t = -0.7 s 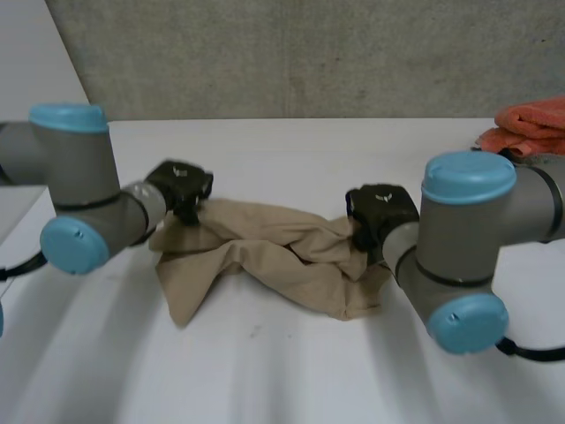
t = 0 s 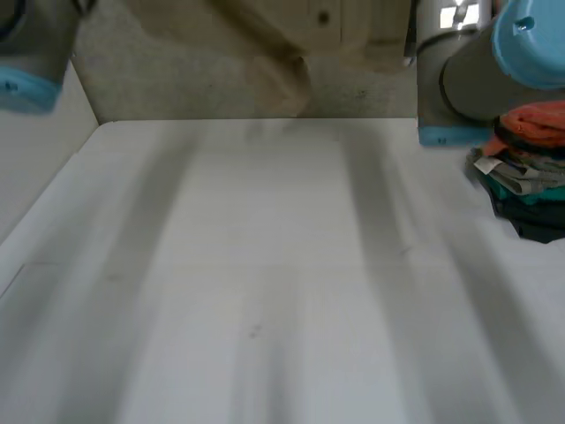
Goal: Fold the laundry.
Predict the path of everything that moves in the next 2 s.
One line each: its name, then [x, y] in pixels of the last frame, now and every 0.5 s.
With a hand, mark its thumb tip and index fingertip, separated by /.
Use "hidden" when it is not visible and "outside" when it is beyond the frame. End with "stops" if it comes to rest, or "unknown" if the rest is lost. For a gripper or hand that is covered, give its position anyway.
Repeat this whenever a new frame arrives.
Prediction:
tan shorts: [278, 22] [295, 205] [294, 206] [295, 203] [298, 252]
left robot hand: outside [198, 269]/[222, 225] [183, 276]/[209, 223] [182, 262]/[201, 226] [167, 322]/[206, 292]
right robot hand: outside [382, 266]/[361, 216] [380, 280]/[361, 226] [381, 271]/[365, 231] [418, 309]/[389, 281]

